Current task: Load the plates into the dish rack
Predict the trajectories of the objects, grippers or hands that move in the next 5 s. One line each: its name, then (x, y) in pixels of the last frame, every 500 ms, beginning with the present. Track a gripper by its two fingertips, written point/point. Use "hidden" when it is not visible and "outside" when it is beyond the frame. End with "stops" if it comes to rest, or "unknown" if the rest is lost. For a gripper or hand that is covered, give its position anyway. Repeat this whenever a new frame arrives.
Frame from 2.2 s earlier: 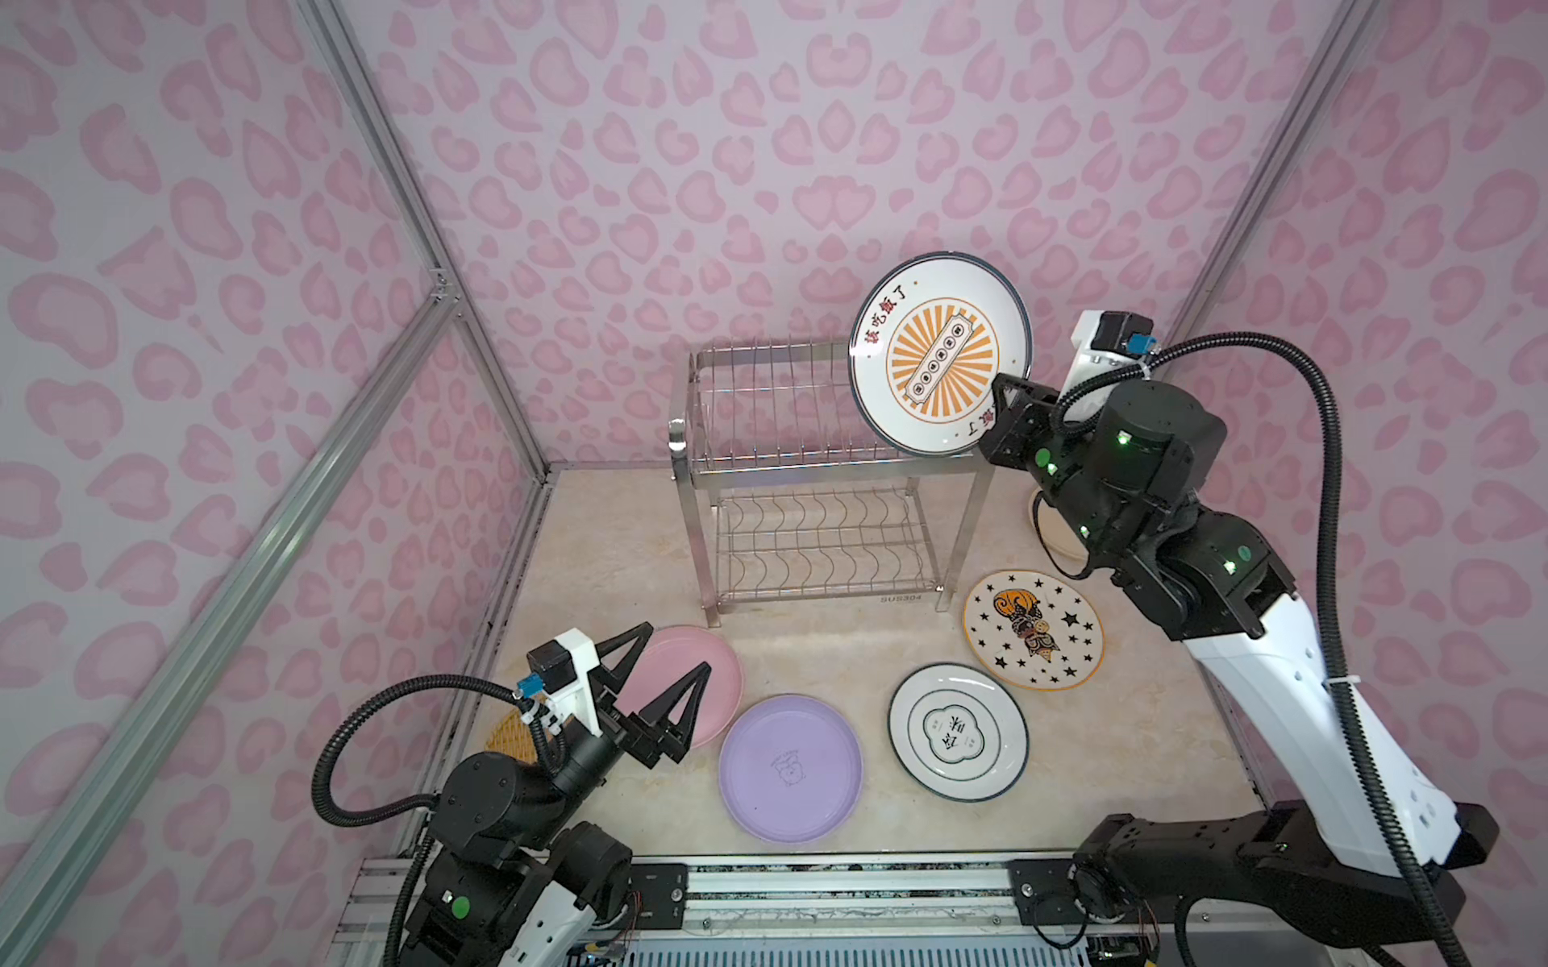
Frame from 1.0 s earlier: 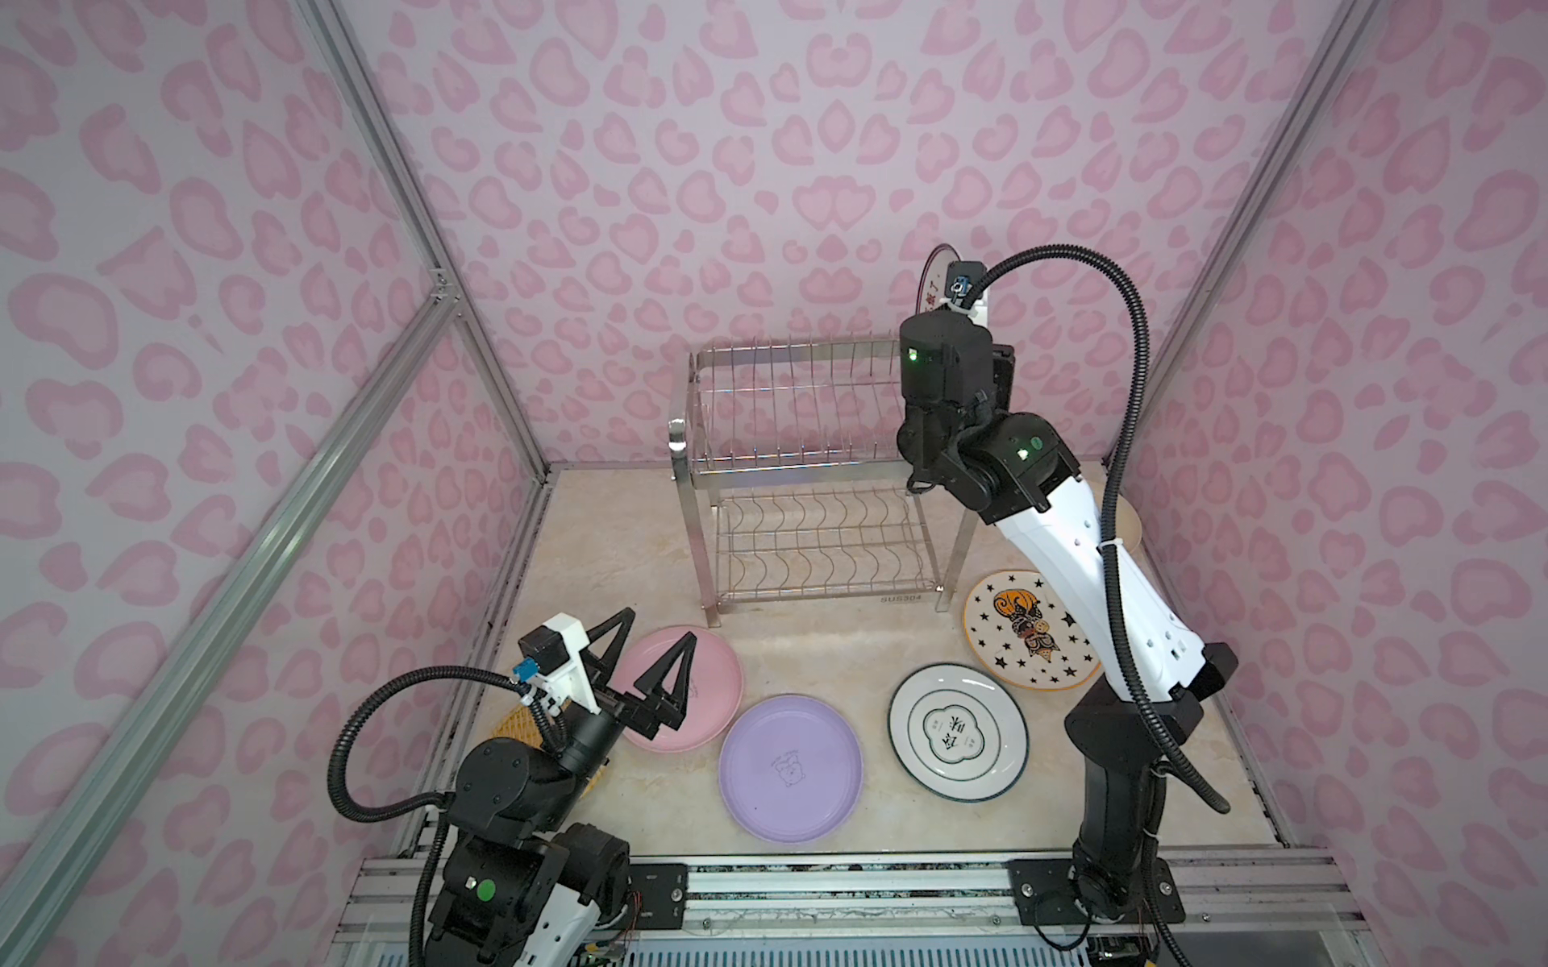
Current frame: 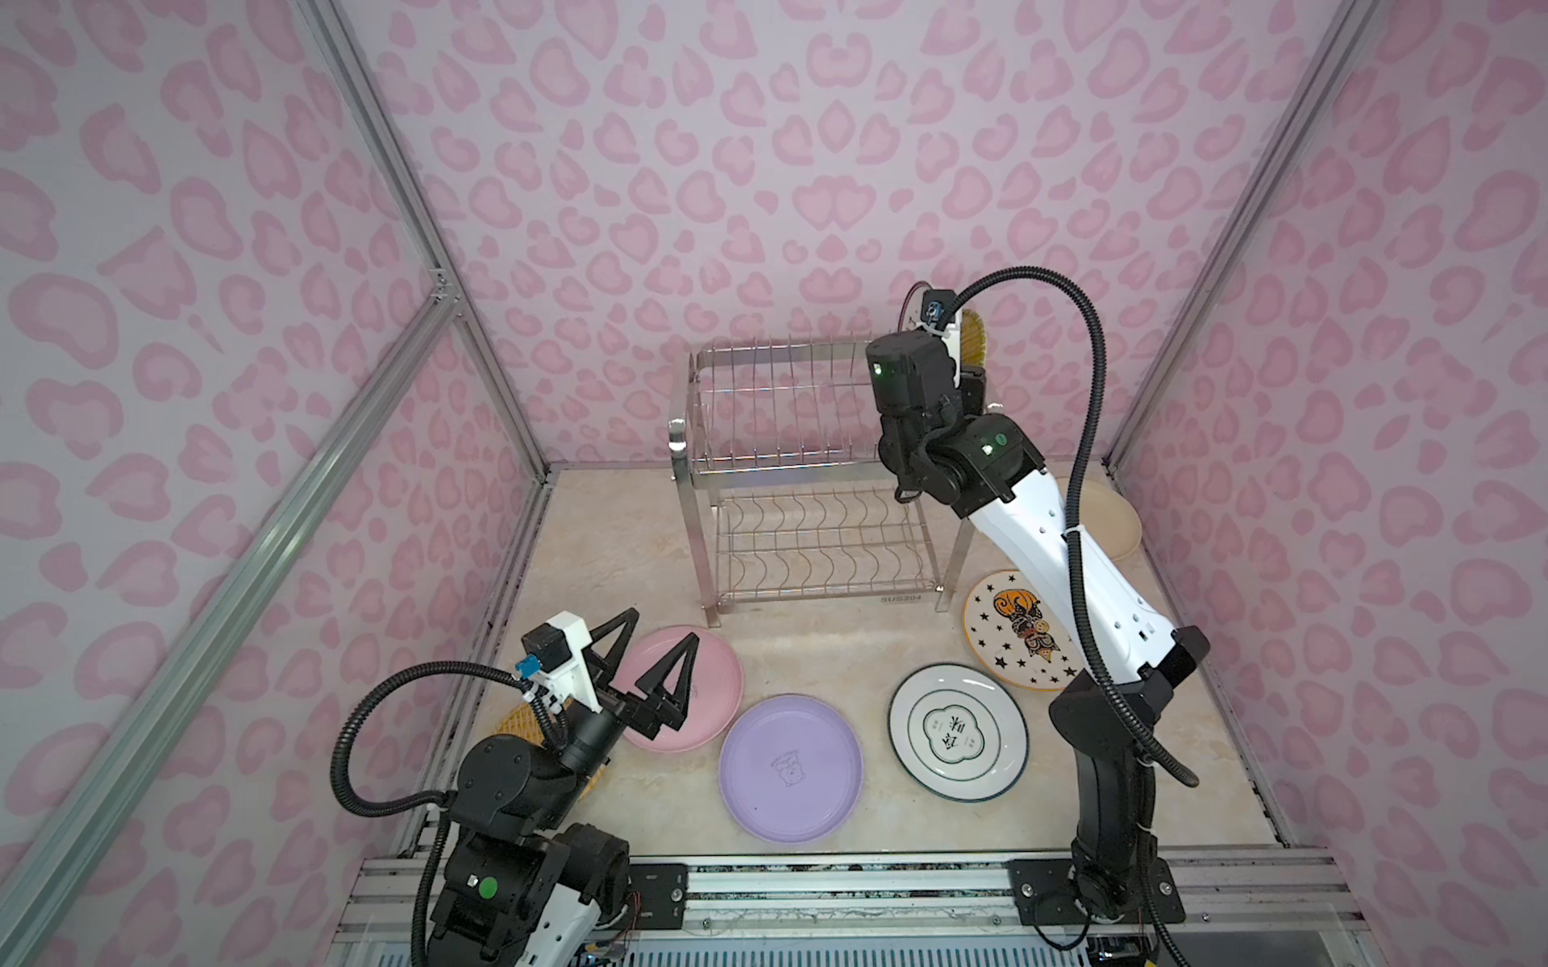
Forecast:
robot's left gripper: (637, 611)/(694, 634) (635, 610)/(693, 633) (635, 610)/(693, 633) (635, 609)/(692, 632) (636, 608)/(693, 630) (640, 611)/(696, 627) (620, 662)/(675, 648) (627, 657)/(686, 639) (598, 681)/(641, 653) (609, 688)/(632, 671) (613, 690)/(631, 676)
robot's right gripper: (950, 366)/(954, 366) (947, 372)/(951, 372) (938, 373)/(952, 375) (935, 376)/(967, 380) (934, 373)/(990, 380) (954, 414)/(1024, 421) (942, 491)/(1016, 490) (898, 578)/(964, 562) (872, 620)/(927, 602) (860, 645)/(908, 627) (851, 644)/(898, 629)

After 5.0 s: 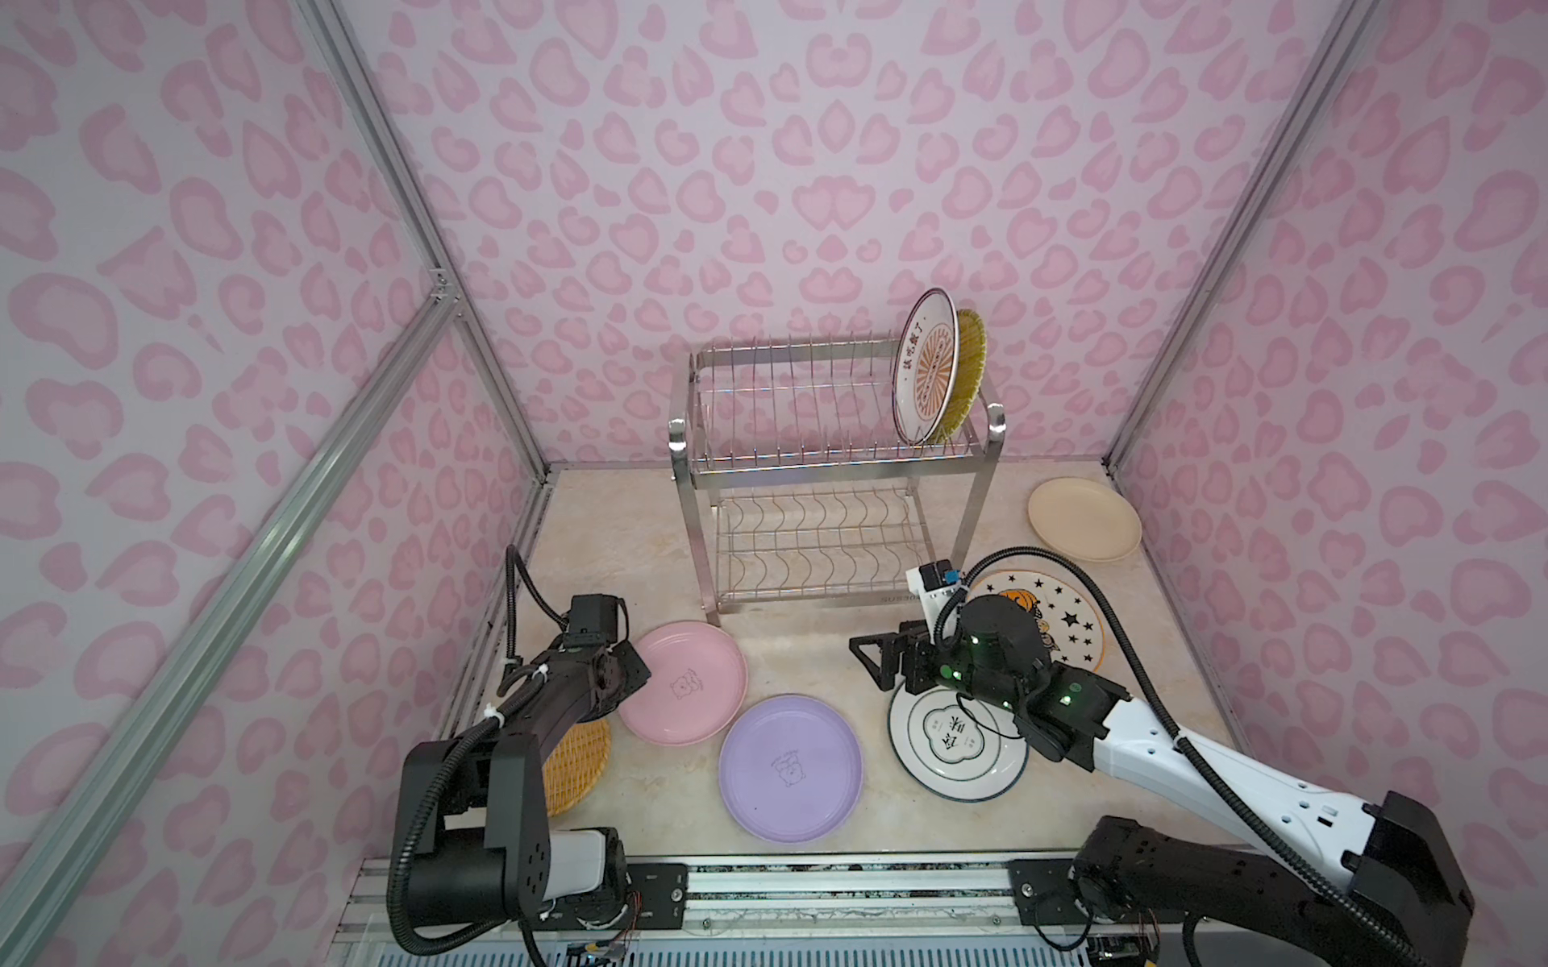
pink plate: (680, 682) (686, 670) (693, 653) (712, 629) (763, 639) (769, 633) (782, 613) (810, 521) (840, 391) (889, 336) (906, 323)
robot's left gripper: (613, 690)/(631, 676) (623, 685)/(632, 679) (633, 678)/(636, 675) (651, 647)/(654, 645) (695, 648)/(698, 647) (694, 644)/(697, 643) (686, 635)/(717, 626) (629, 625)/(688, 633) (614, 642)/(677, 654) stops
robot's right gripper: (851, 644)/(898, 629) (848, 640)/(894, 627) (847, 634)/(893, 623) (837, 623)/(878, 613) (819, 624)/(845, 621) (828, 622)/(833, 623) (851, 617)/(854, 617) (902, 559)/(905, 559) (927, 394)/(931, 394) (974, 330)/(978, 331) (964, 318)/(968, 318)

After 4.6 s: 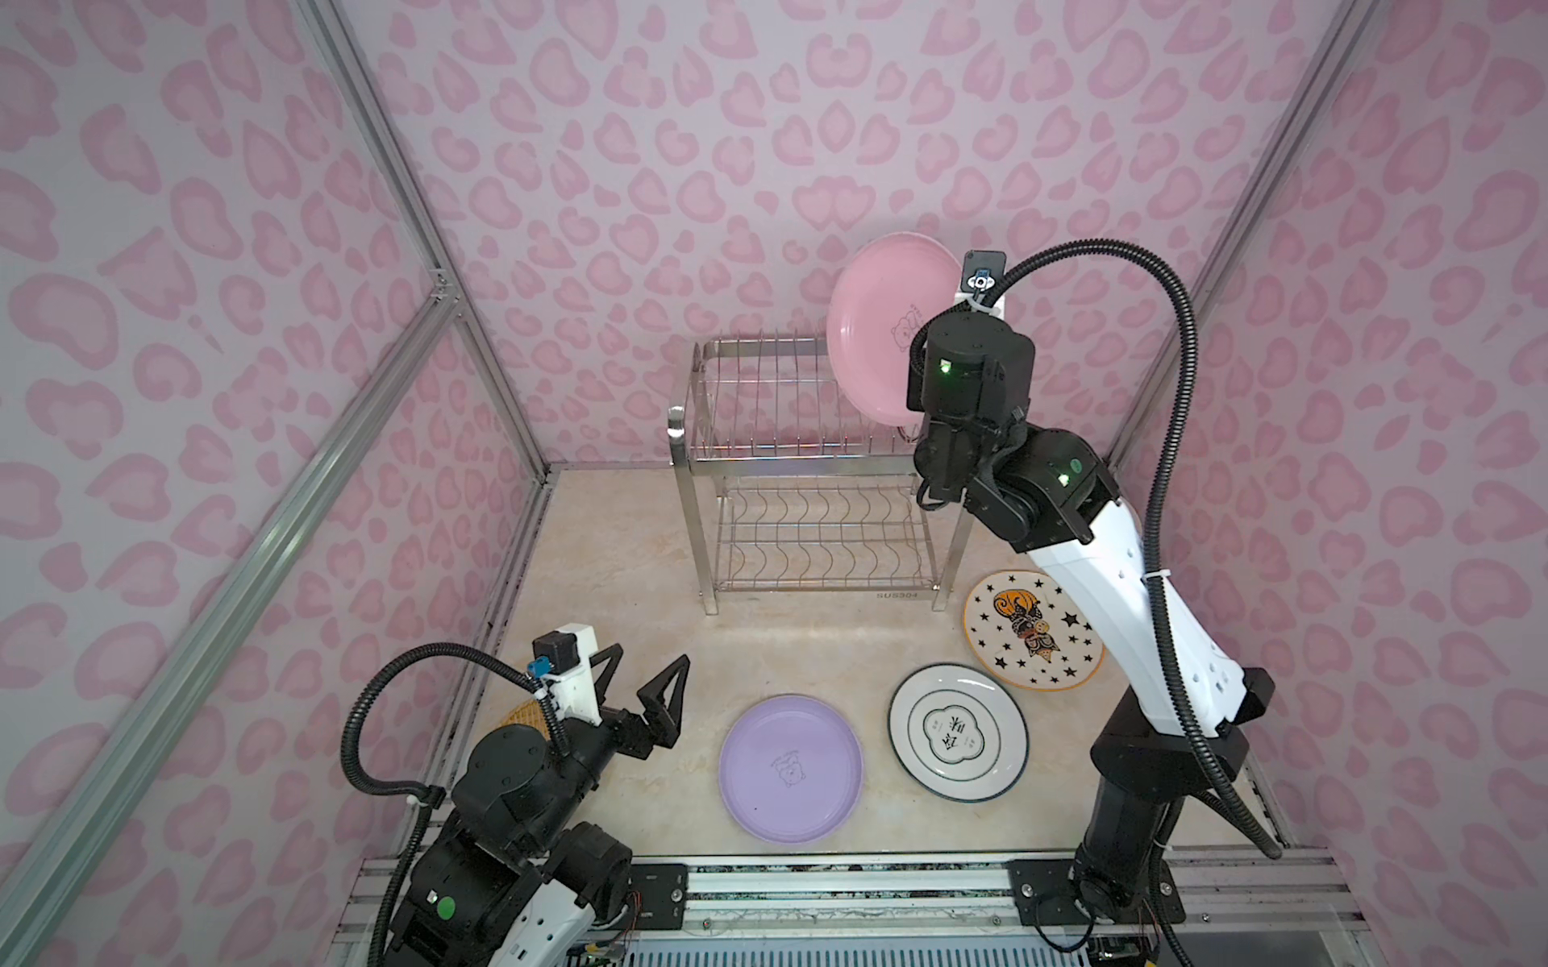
robot's right gripper: (976, 330)/(980, 330) (961, 313)/(965, 314) (969, 309)/(973, 309) (947, 321)/(949, 321) (953, 319)/(956, 319) (953, 322)/(955, 321) (946, 325)/(949, 325) (934, 330)/(942, 329) (916, 339)/(942, 337) (912, 326)/(954, 325) (920, 316)/(995, 309)

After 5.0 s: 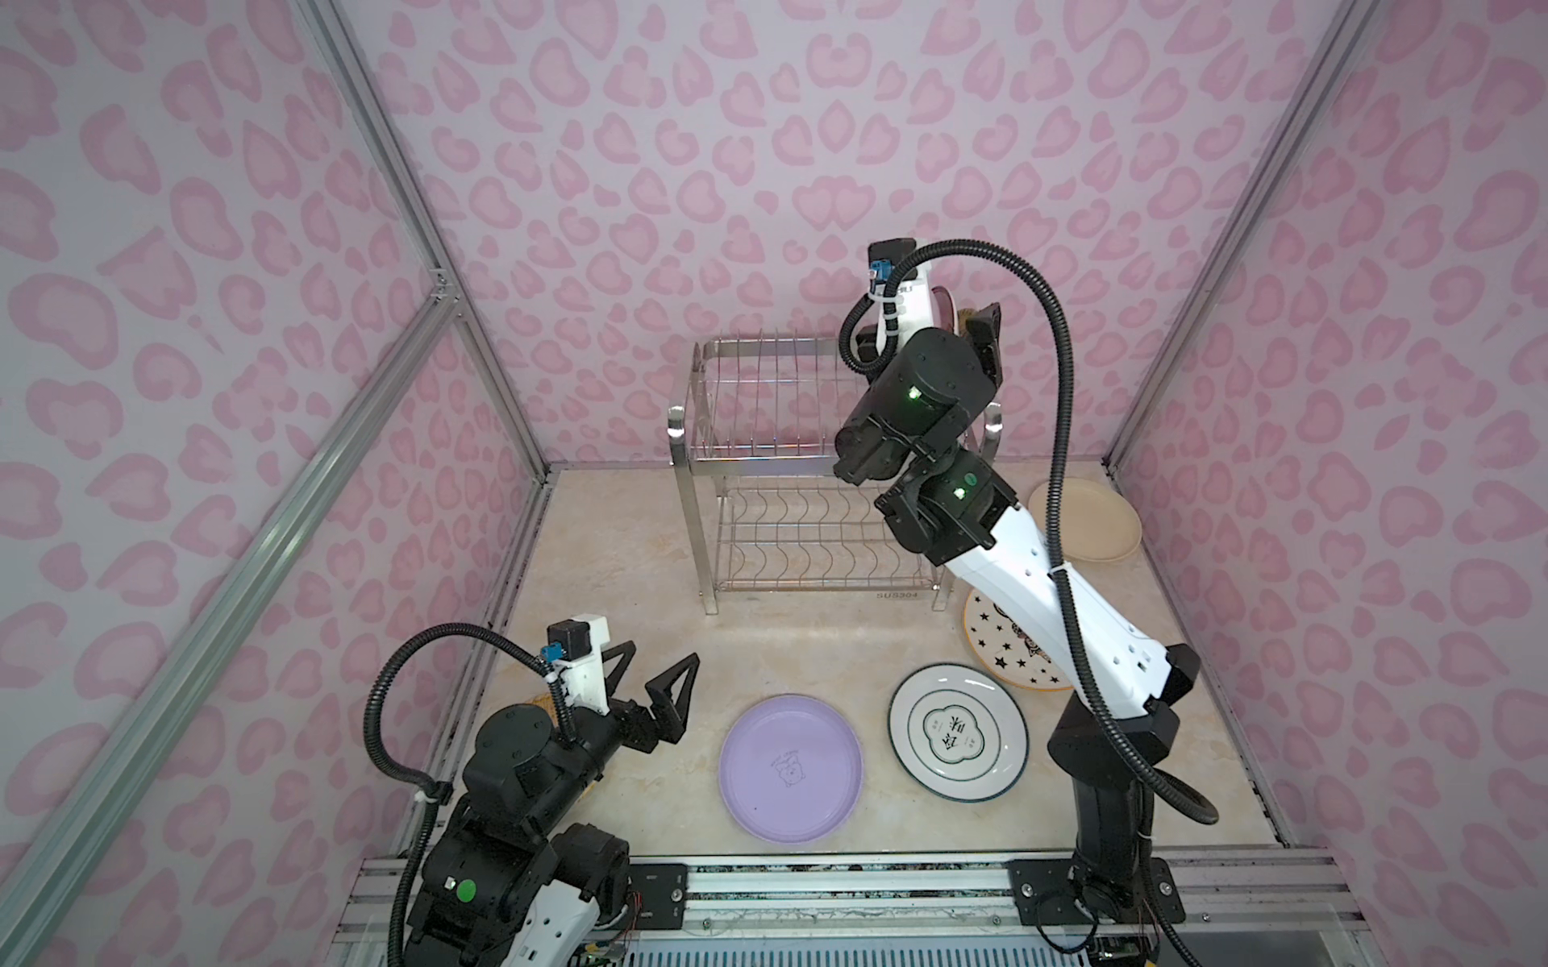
orange woven plate: (544, 764) (544, 764) (544, 764) (544, 764) (544, 764) (543, 762) (539, 755) (564, 739) (622, 702) (634, 691) (636, 688)
robot's left gripper: (636, 644)/(696, 657) (638, 643)/(698, 654) (626, 669)/(686, 646) (583, 702)/(639, 664) (583, 726)/(620, 699) (584, 725)/(606, 710) (560, 750)/(592, 726) (615, 701)/(644, 678) (684, 658)/(714, 636) (624, 679)/(664, 636) (582, 736)/(599, 689)
robot's right gripper: (920, 316)/(995, 309) (935, 396)/(1019, 385) (937, 526)/(1017, 508) (930, 585)/(999, 569) (932, 612)/(993, 598) (938, 621)/(996, 607) (940, 625)/(996, 611) (944, 622)/(1000, 610) (938, 622)/(994, 610) (922, 624)/(977, 610) (908, 627)/(963, 612)

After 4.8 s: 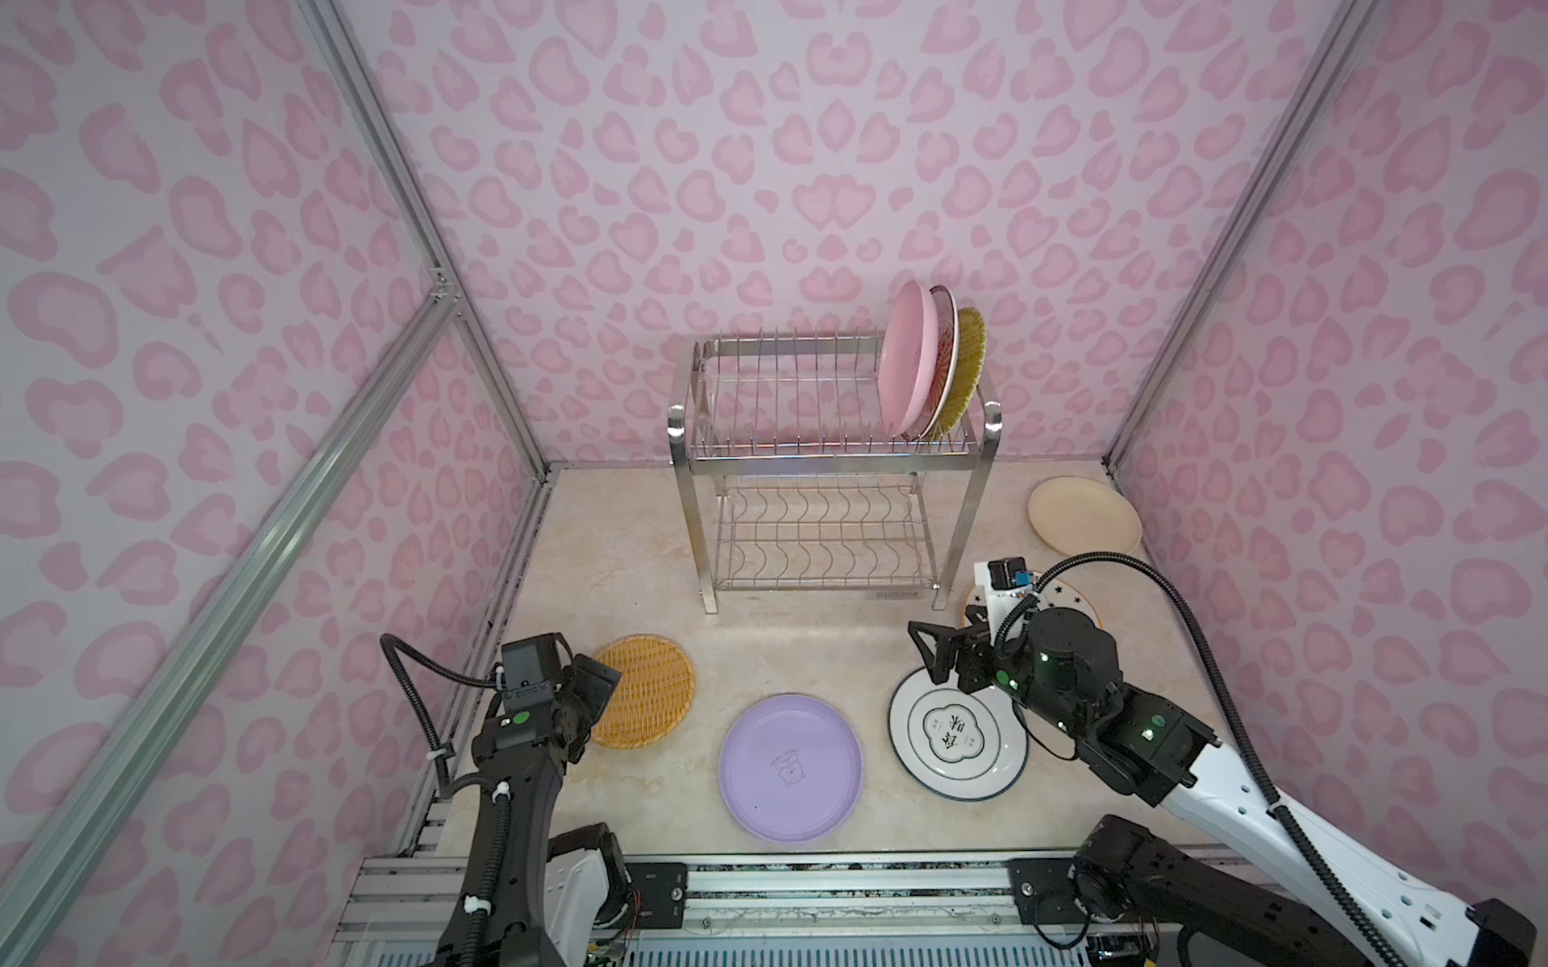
orange woven plate: (634, 691) (638, 684) (643, 677) (647, 671) (644, 665) (647, 649) (701, 638) (792, 626) (839, 603) stops
robot's left gripper: (582, 726)/(609, 674) (602, 741)/(612, 705) (618, 724)/(623, 696) (623, 718)/(625, 699) (623, 705)/(624, 701) (602, 680)/(604, 676) (650, 651)/(653, 649) (748, 623)/(751, 622) (792, 586)/(795, 586) stops
robot's right gripper: (911, 626)/(964, 611) (902, 630)/(955, 614) (901, 629)/(953, 613) (899, 628)/(951, 612) (896, 629)/(947, 614) (888, 623)/(939, 609) (867, 620)/(914, 610) (880, 598)/(913, 599) (896, 601)/(915, 607) stops

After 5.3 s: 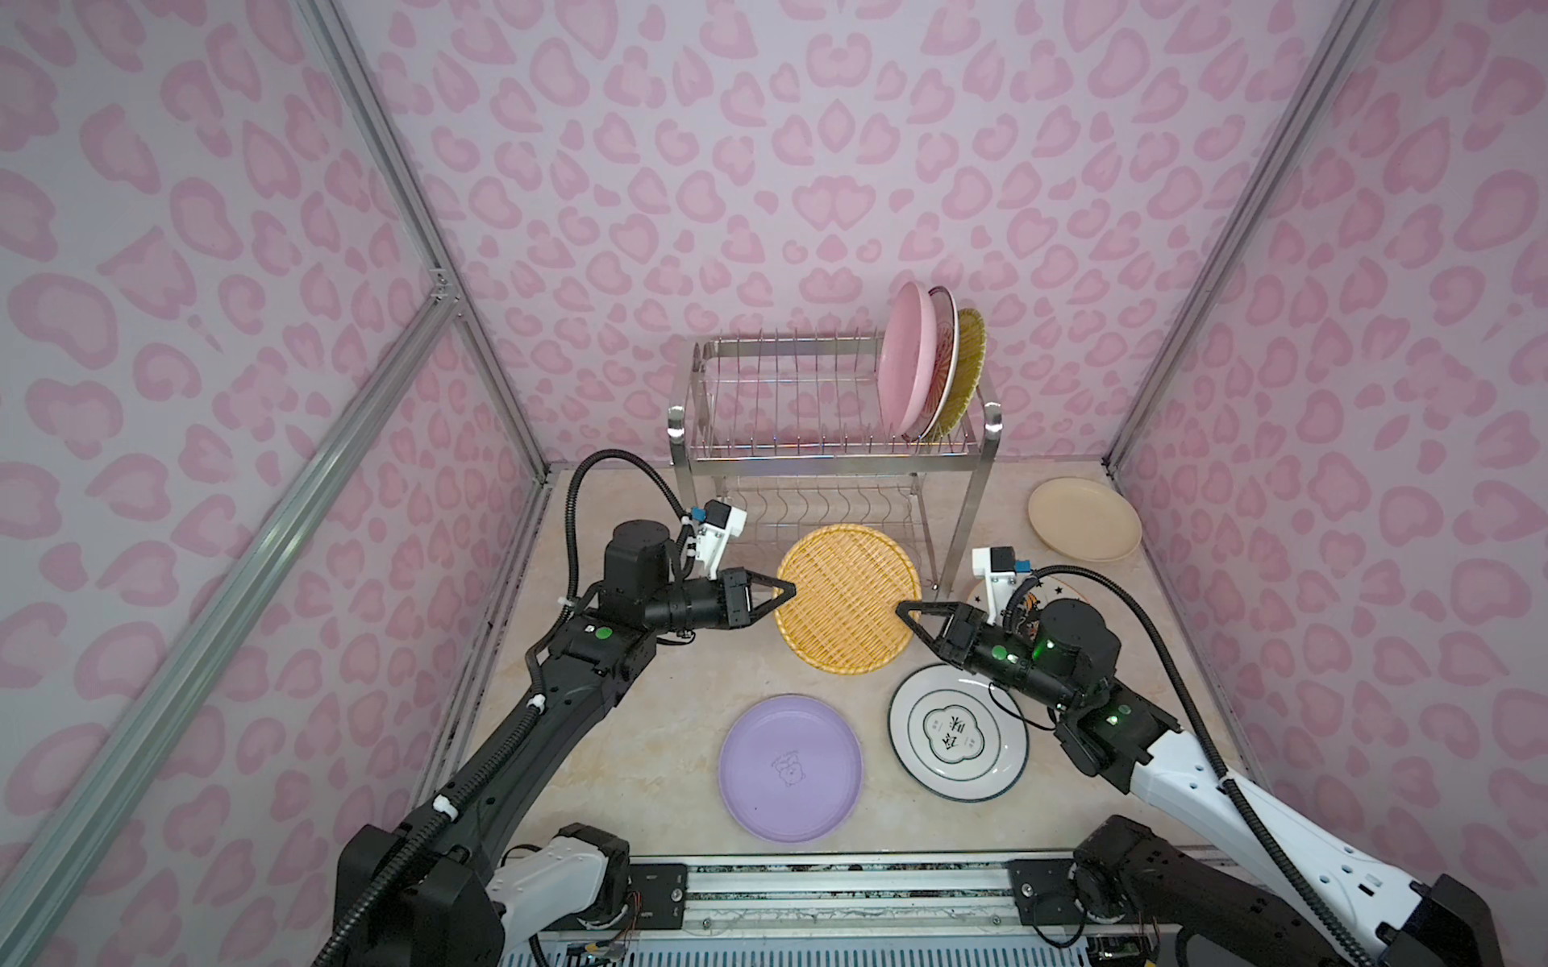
orange woven plate: (847, 597) (847, 597) (849, 597) (868, 560) (872, 443) (888, 337) (887, 323) (874, 334) (876, 347) (877, 356) (878, 363)
robot's left gripper: (792, 591)/(794, 590) (791, 590)/(794, 590) (777, 589)/(805, 590) (754, 580)/(783, 610) (728, 573)/(766, 610) stops
robot's right gripper: (898, 608)/(902, 611) (894, 609)/(895, 610) (897, 608)/(898, 609) (925, 584)/(926, 585) (927, 453)/(929, 454) (939, 356)/(943, 357) (918, 339)/(923, 340) (898, 342)/(903, 342) (900, 351)/(904, 351) (895, 356)/(900, 356) (899, 364)/(904, 364)

